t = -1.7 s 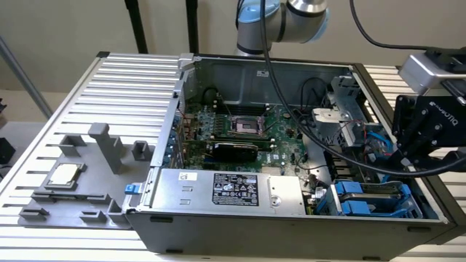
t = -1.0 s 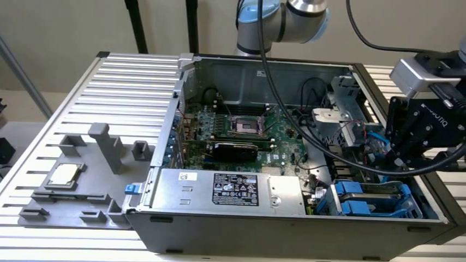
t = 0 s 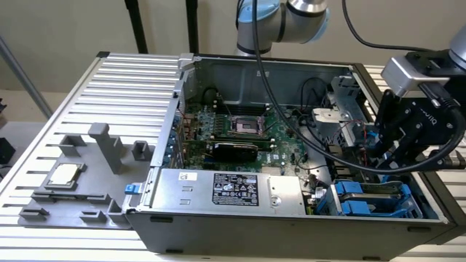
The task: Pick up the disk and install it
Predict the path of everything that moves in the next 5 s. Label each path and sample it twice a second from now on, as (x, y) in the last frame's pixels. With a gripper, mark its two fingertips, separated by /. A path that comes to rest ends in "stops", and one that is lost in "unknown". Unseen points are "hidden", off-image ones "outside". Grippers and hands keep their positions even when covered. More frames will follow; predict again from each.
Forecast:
gripper: (374, 156)/(383, 171) (373, 157)/(381, 172) (375, 159)/(383, 175) (380, 164)/(388, 181) (387, 170)/(395, 187) (397, 173)/(406, 191) (402, 175)/(411, 192) stops

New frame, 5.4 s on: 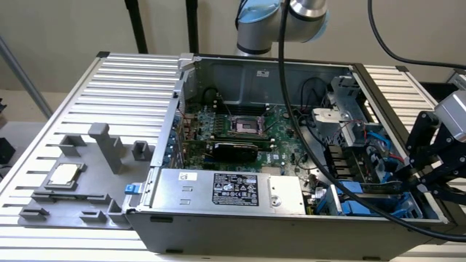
gripper: (402, 178)/(408, 189) (403, 181)/(407, 186) (403, 180)/(406, 186) (400, 179)/(403, 184) (397, 177)/(400, 182) (392, 177)/(395, 182) (389, 175)/(395, 186) (393, 174)/(399, 185) (400, 174)/(406, 186) (403, 175)/(409, 186) (401, 172)/(410, 189)

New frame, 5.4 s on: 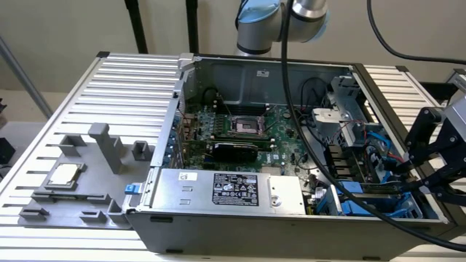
drive cable with black connector: (384, 163) (383, 163) (383, 163) (383, 162) (381, 162) (377, 161) (375, 162) stops
gripper: (400, 173)/(409, 189) (401, 174)/(409, 189) (403, 178)/(406, 185) (402, 179)/(404, 184) (394, 178)/(396, 183) (386, 179)/(388, 183) (386, 183)/(388, 187) (384, 183)/(387, 187) stops

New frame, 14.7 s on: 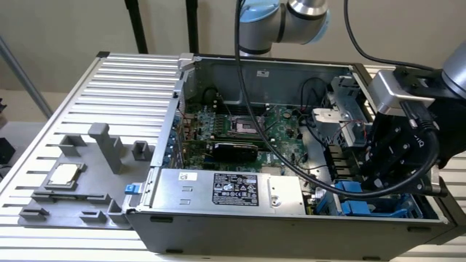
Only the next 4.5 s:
gripper: (362, 174)/(367, 187) (361, 174)/(366, 187) (361, 174)/(366, 187) (361, 174)/(366, 187) (361, 175)/(366, 187) (364, 171)/(368, 184) (372, 163)/(377, 176) (375, 158)/(381, 171) (377, 151)/(384, 169) (381, 150)/(389, 167)

